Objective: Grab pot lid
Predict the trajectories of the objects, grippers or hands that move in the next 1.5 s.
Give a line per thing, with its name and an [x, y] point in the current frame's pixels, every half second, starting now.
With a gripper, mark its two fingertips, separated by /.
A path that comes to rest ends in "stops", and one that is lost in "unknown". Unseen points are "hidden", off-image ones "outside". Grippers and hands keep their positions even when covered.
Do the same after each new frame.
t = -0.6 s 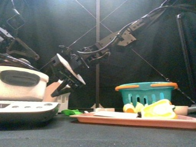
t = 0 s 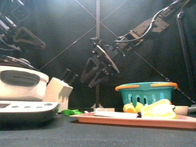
left gripper: [21, 50]/[44, 47] [31, 60]/[39, 58] [26, 62]/[33, 64] [25, 63]/[30, 64]
right gripper: [82, 81]/[90, 86] [101, 81]/[108, 85] [111, 84]/[117, 87] [110, 86]/[118, 89]

